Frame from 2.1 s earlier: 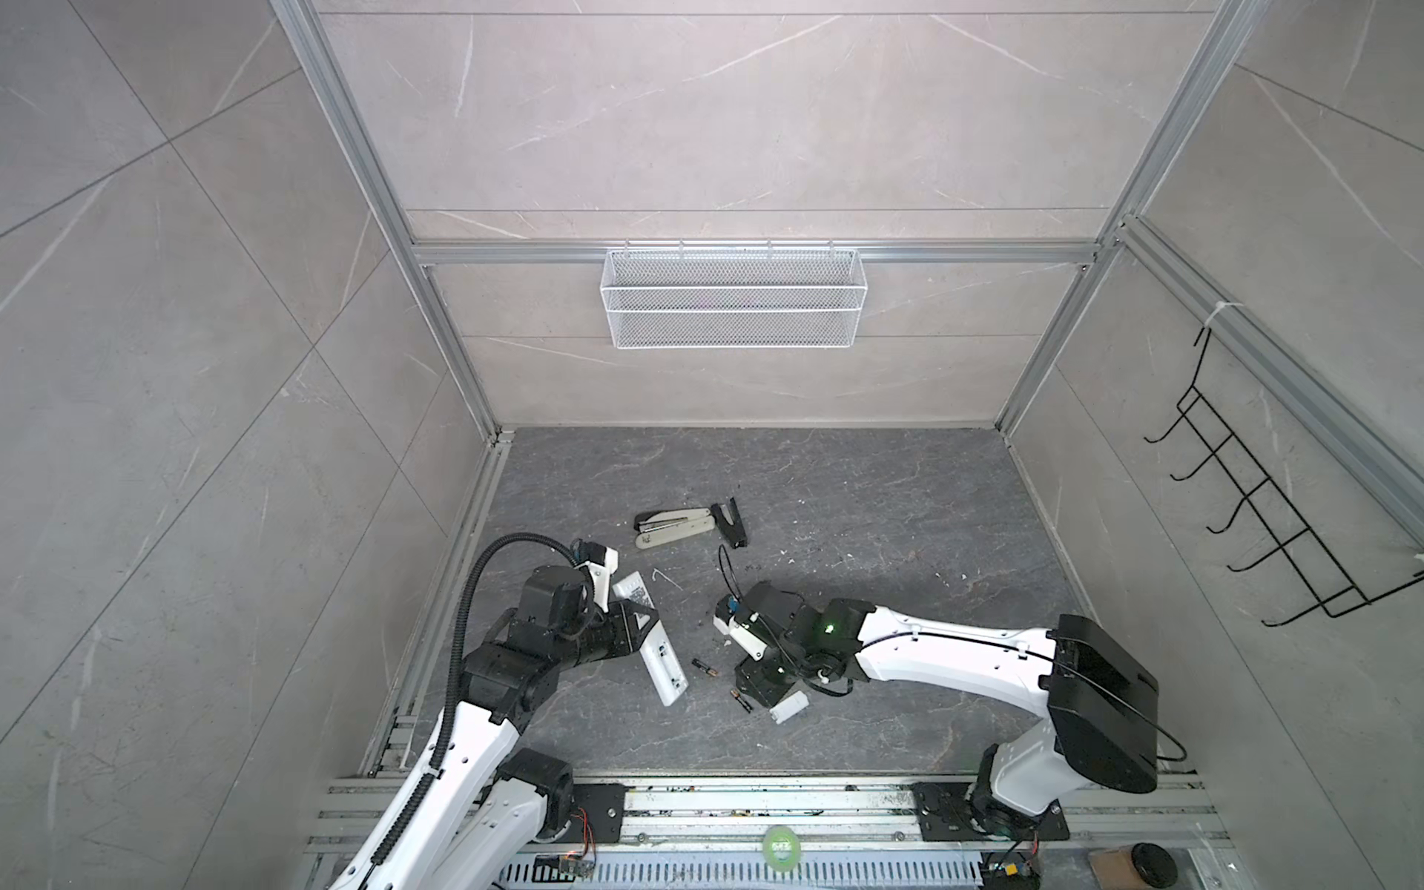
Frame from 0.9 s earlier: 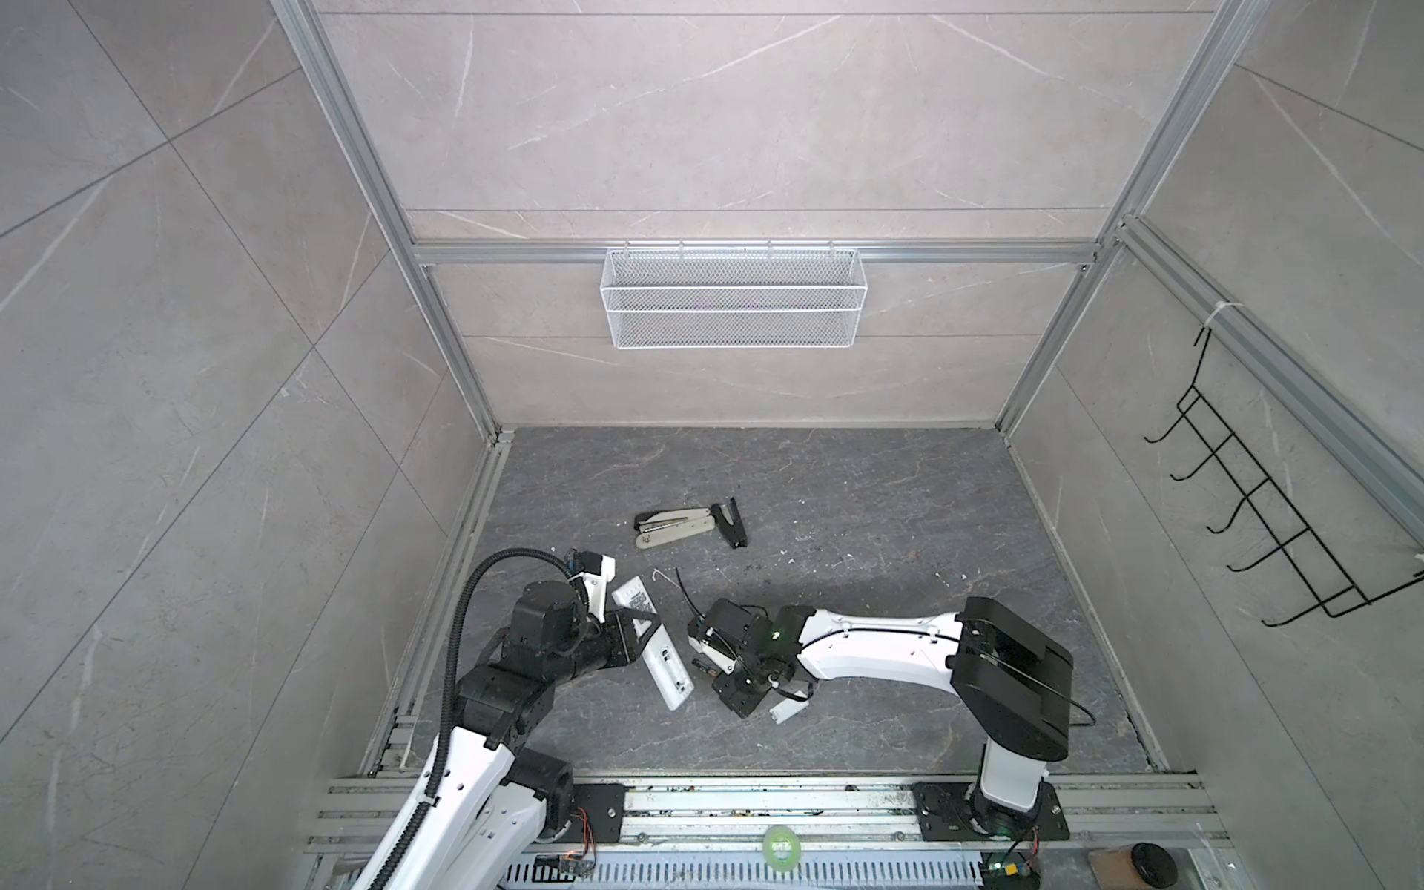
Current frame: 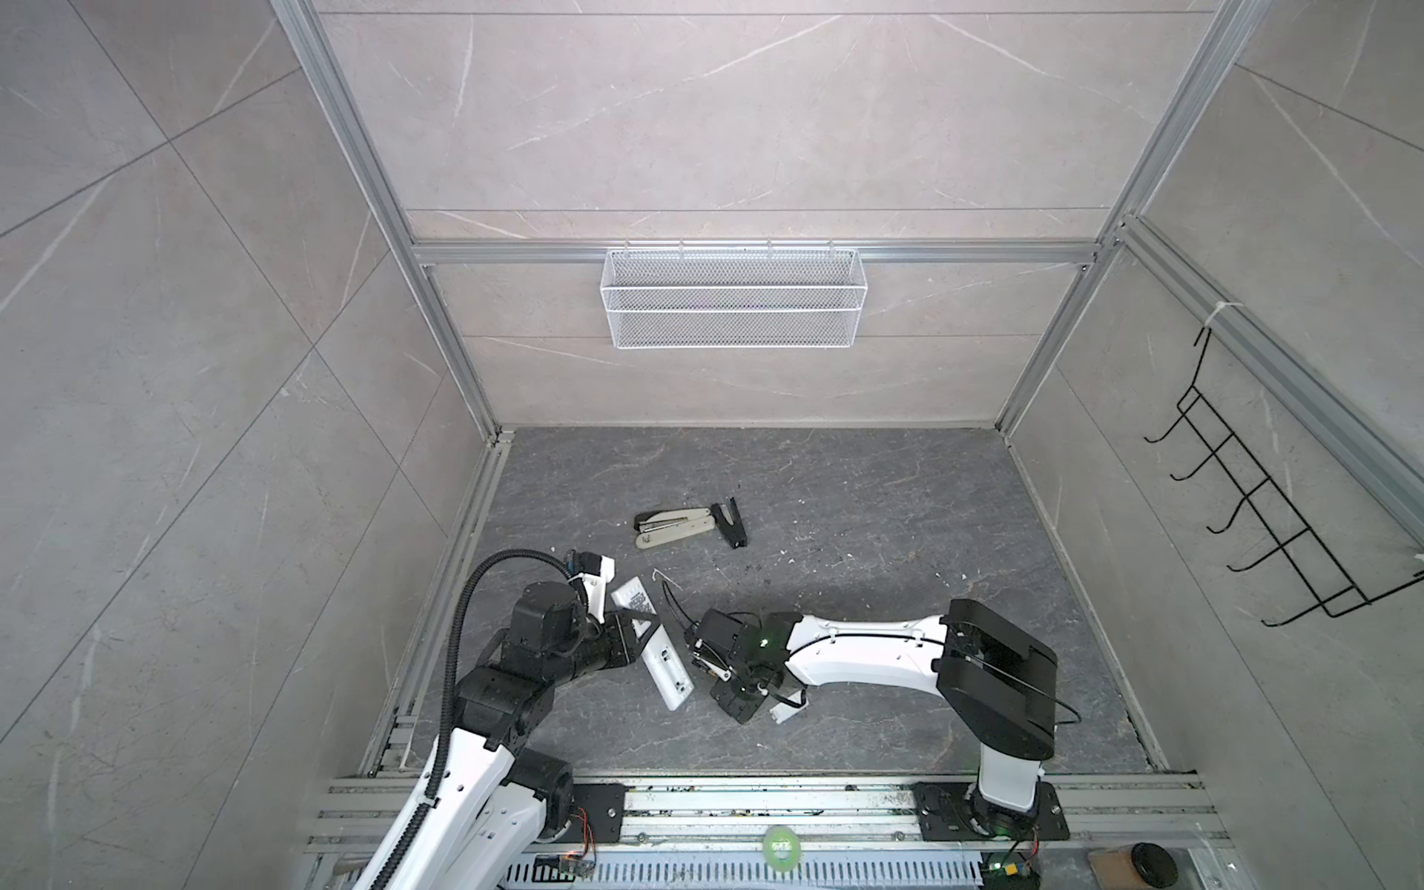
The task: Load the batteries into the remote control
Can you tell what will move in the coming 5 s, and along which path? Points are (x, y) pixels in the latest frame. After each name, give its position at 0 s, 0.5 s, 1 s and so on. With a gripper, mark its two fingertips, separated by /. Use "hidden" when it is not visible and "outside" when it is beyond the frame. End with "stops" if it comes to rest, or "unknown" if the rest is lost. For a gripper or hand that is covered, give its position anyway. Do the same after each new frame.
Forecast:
white remote control: (652, 643) (656, 643) (664, 638) (675, 627) stops
small black battery: hidden hidden hidden (754, 644) (731, 642) (713, 646) (697, 649) stops
robot's left gripper: (649, 623)/(657, 621) (648, 624)/(657, 622) (661, 615)/(668, 615) (674, 605)/(680, 606) stops
robot's right gripper: (732, 699)/(738, 691) (736, 698)/(739, 694) (746, 674)/(749, 671) (756, 641)/(759, 637) (731, 641)/(733, 637) (710, 645)/(712, 641) (694, 652)/(696, 647) stops

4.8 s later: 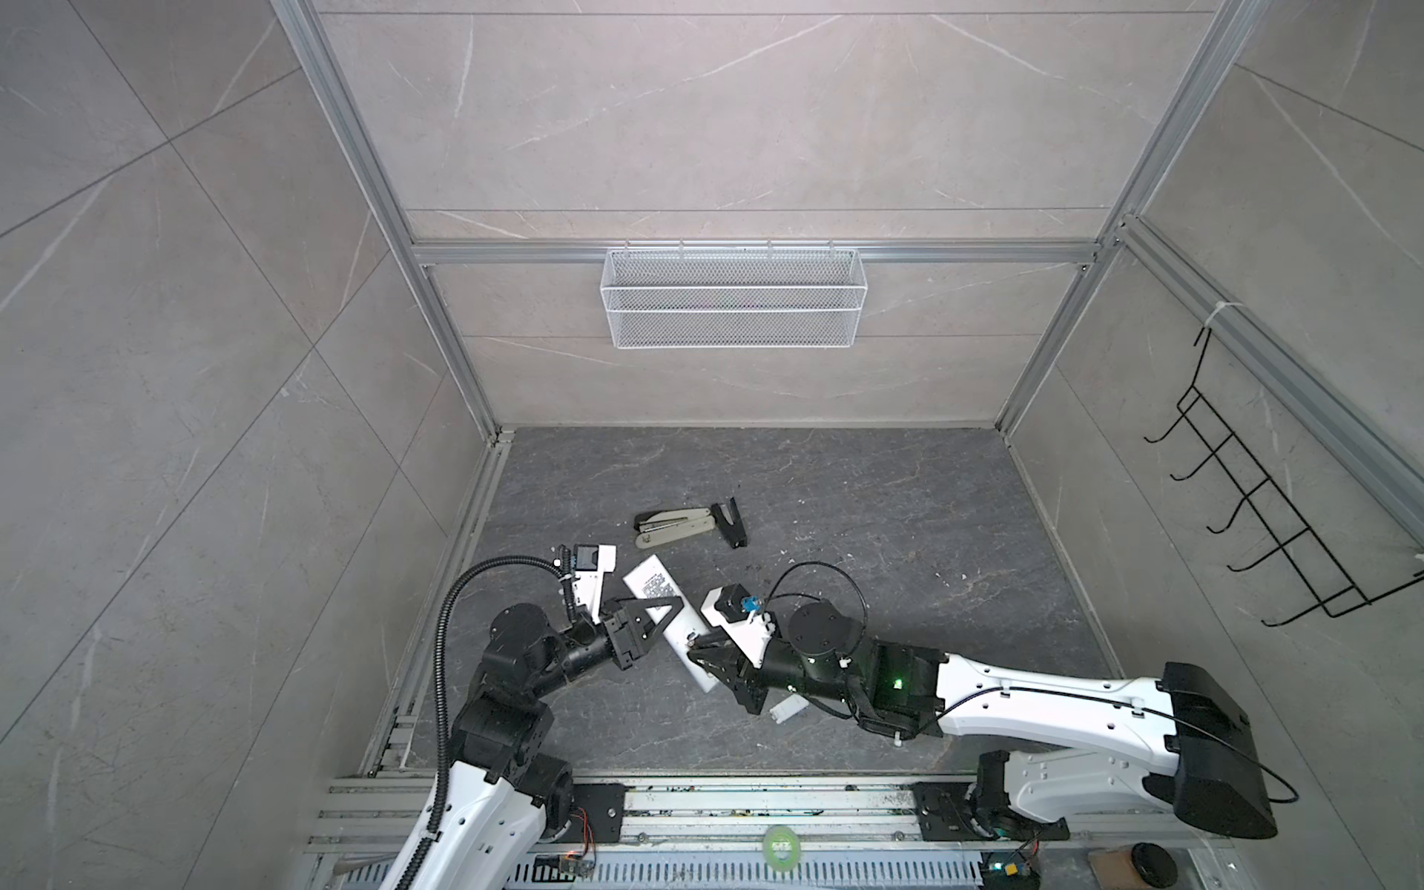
white remote control: (672, 623) (674, 623) (679, 625) (682, 636) (685, 646) (683, 650) (683, 650) (683, 652) (682, 649) (677, 645) (661, 639)
small black battery: (692, 645) (694, 645) (696, 650) (698, 660) hidden hidden hidden hidden hidden hidden (678, 670)
robot's left gripper: (677, 601)/(681, 603) (677, 601)/(681, 602) (679, 602)/(683, 603) (687, 612)/(691, 614) (690, 623)/(693, 626) (690, 625)/(694, 627) (691, 625)/(694, 628) (690, 627)/(693, 629) (688, 625)/(692, 626) (681, 623)/(687, 624) (657, 619)/(664, 617)
robot's right gripper: (688, 656)/(693, 644) (691, 656)/(700, 638) (701, 670)/(712, 639) (723, 703)/(721, 649) (713, 690)/(707, 658) (704, 689)/(699, 665) (699, 682)/(696, 670) (696, 681)/(694, 674) (695, 682)/(692, 668) (713, 680)/(715, 632) (739, 627)/(759, 591)

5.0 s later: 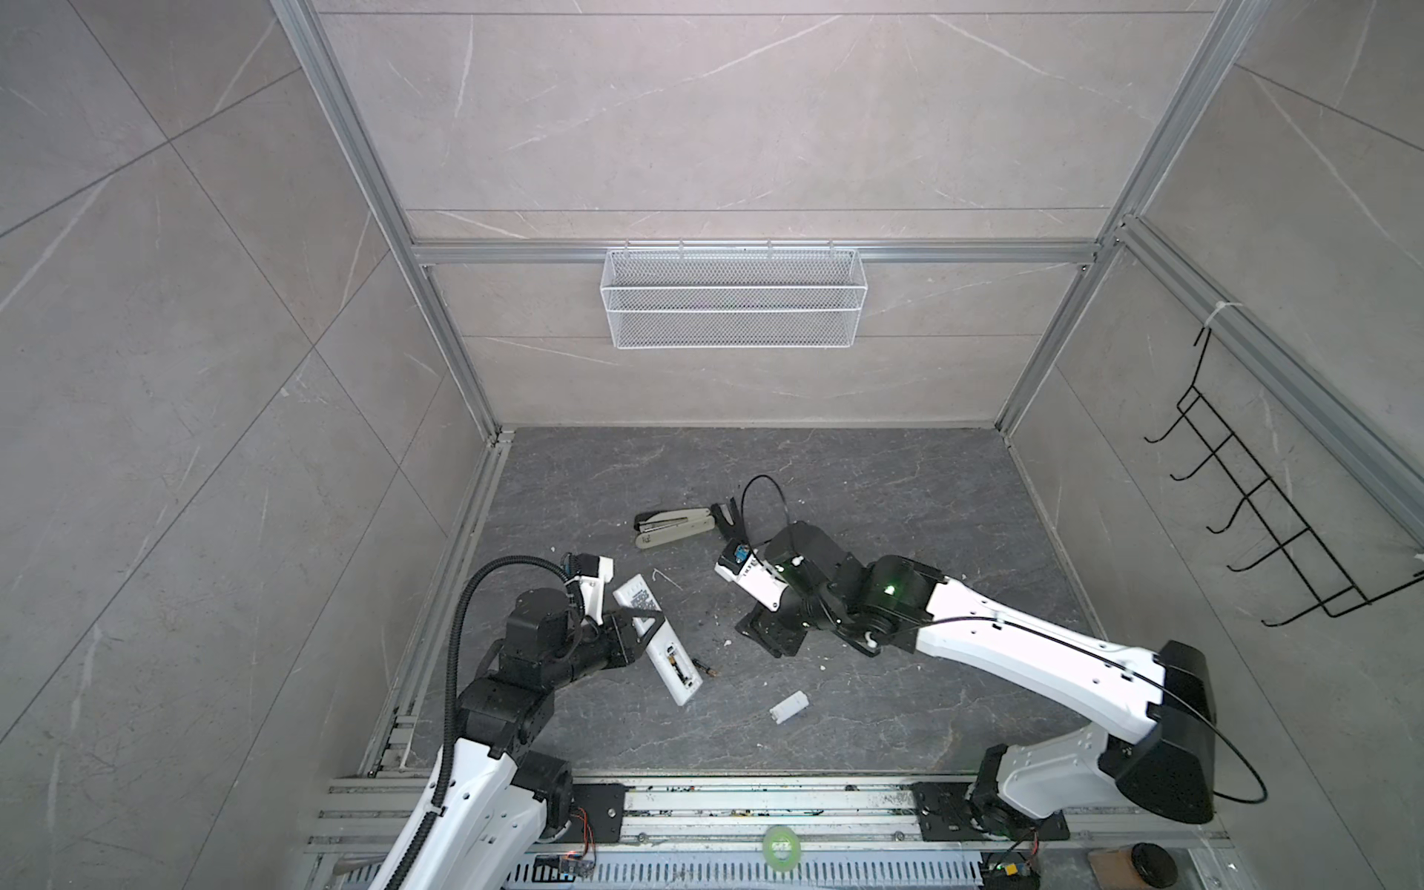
white remote control: (659, 639) (632, 634) (621, 634) (621, 632) (639, 629) (655, 631) (661, 634) (661, 632) (655, 630) (645, 631) (639, 633)
small black battery: (676, 670) (652, 659) (643, 659) (645, 655) (662, 654) (677, 661) (683, 665) (683, 663) (677, 661) (669, 659) (664, 660)
small black battery: (701, 665) (701, 665) hidden hidden hidden hidden hidden hidden (741, 679) stops
robot's left gripper: (654, 619)/(662, 617) (625, 615)/(633, 613) (613, 618)/(622, 615) (614, 615)/(623, 612) (625, 613)/(633, 611) (653, 610)/(660, 611) (660, 612)/(665, 614) (660, 610)/(665, 612) (651, 608)/(658, 610) (635, 612)/(642, 615) (629, 612)/(637, 615)
robot's right gripper: (738, 630)/(758, 595) (708, 669)/(723, 641) (690, 673)/(702, 649) (696, 674)/(697, 670) (727, 679)/(728, 676) (734, 679)/(733, 676) (735, 682)/(735, 679) (734, 692)/(731, 666) (716, 659)/(747, 620) (712, 661)/(756, 672) (732, 675)/(758, 692)

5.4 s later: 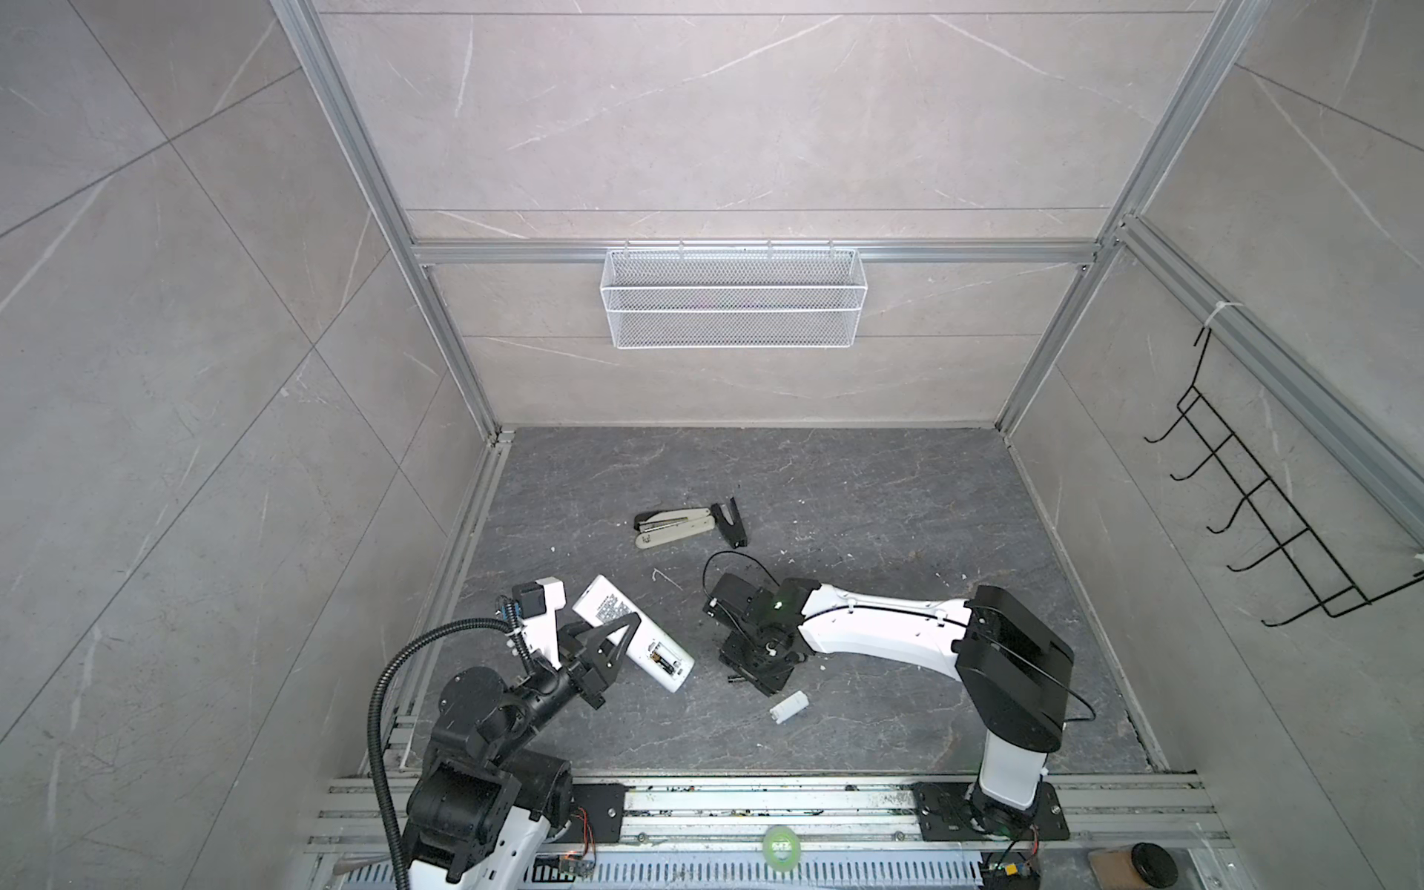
white remote control: (634, 634) (633, 634) (632, 634) (634, 632) (661, 634) stops
small black battery: (661, 661) (661, 661) (661, 661) (661, 659) (683, 665) (686, 670) stops
robot's left gripper: (629, 612)/(636, 615) (629, 612)/(636, 615) (627, 613)/(634, 616) (630, 613)/(637, 616) (658, 612)/(664, 615) stops
robot's right gripper: (733, 665)/(757, 683) (730, 666)/(749, 680) (742, 674)/(749, 678) (743, 672)/(747, 673) (760, 674)/(763, 673) (763, 674)/(767, 672) (763, 673)/(766, 671) (748, 682)/(750, 679) (759, 682)/(759, 678) (756, 692)/(756, 688) (752, 699)/(753, 676)

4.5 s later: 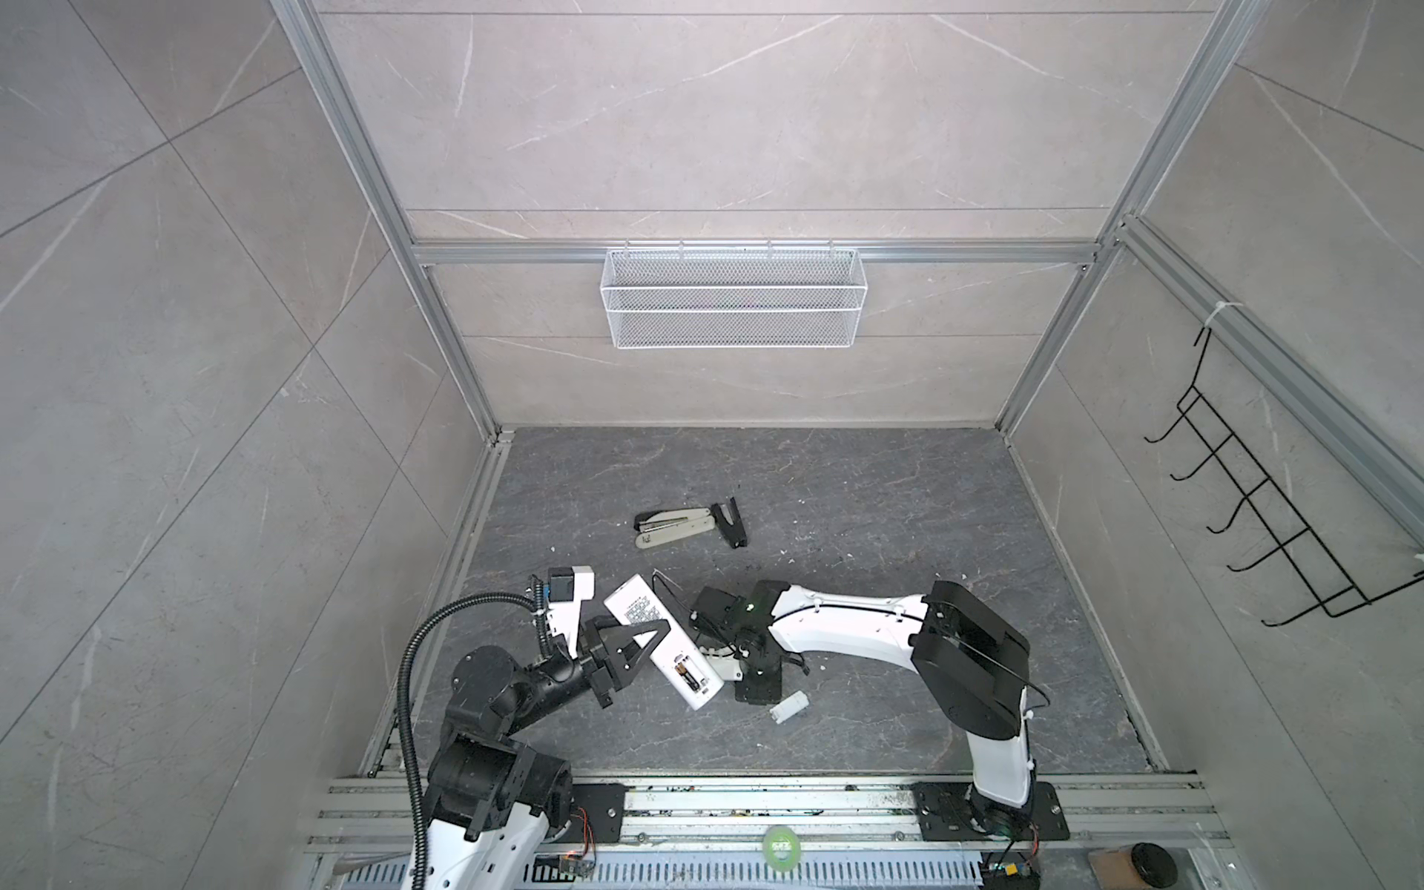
robot's right gripper: (756, 692)/(756, 688) (752, 699)/(753, 676) (740, 676)/(755, 643) (736, 658)/(787, 659) (747, 663)/(778, 687) (751, 670)/(773, 689) (749, 674)/(769, 691) (748, 677)/(766, 692) (751, 685)/(769, 700) (758, 695)/(763, 698) (763, 688)/(769, 687)

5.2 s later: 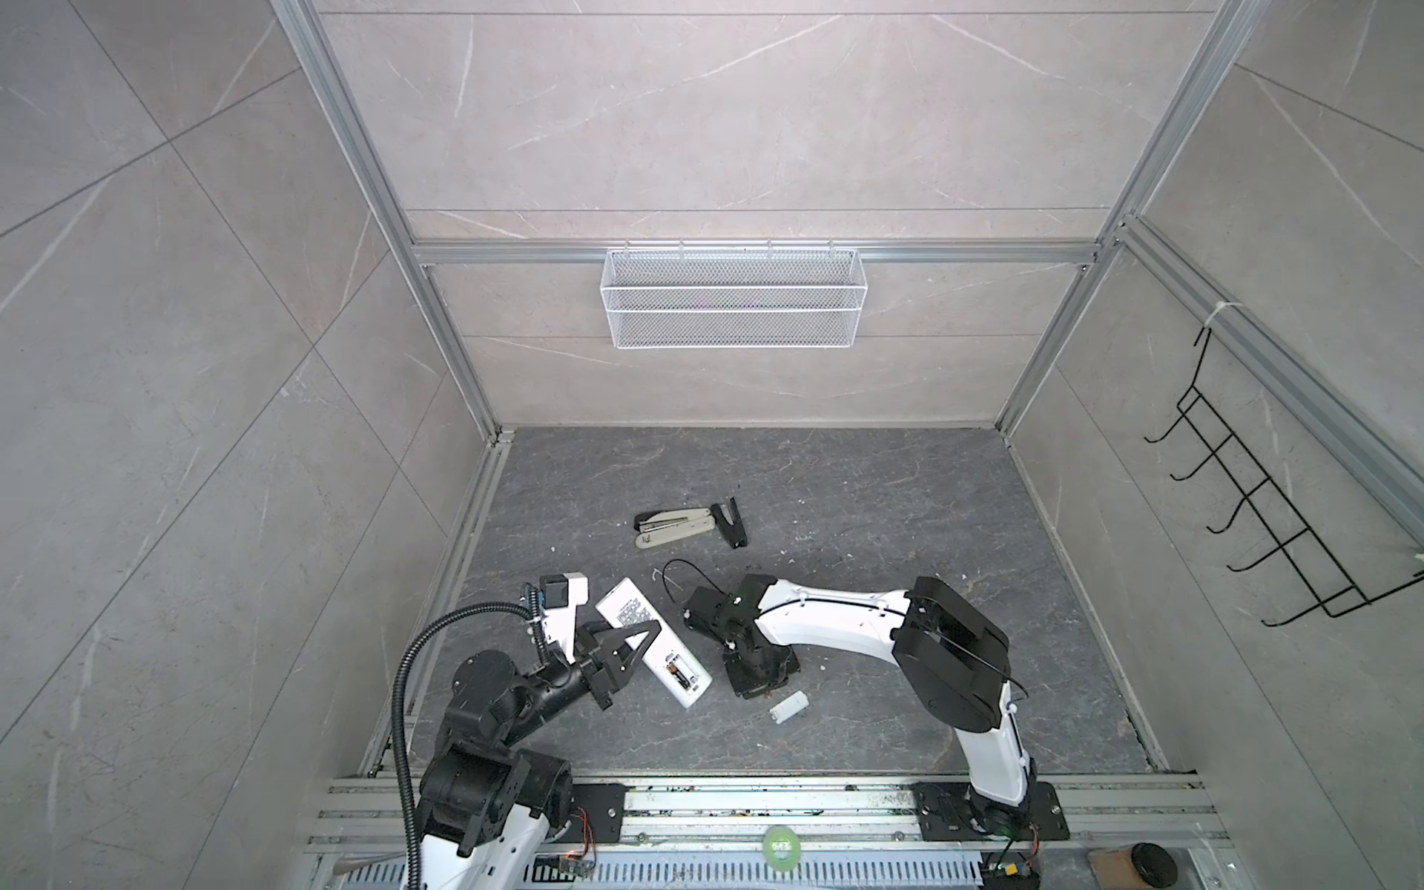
small black battery: (763, 690) (763, 690) hidden hidden hidden hidden (732, 654) (702, 654) (690, 656) stops
robot's right gripper: (763, 690)/(771, 686) (763, 692)/(777, 684) (763, 693)/(775, 687) (763, 695)/(772, 691) (763, 699)/(770, 696) (770, 710)/(774, 708) (756, 682)/(759, 678) (727, 681)/(731, 677) stops

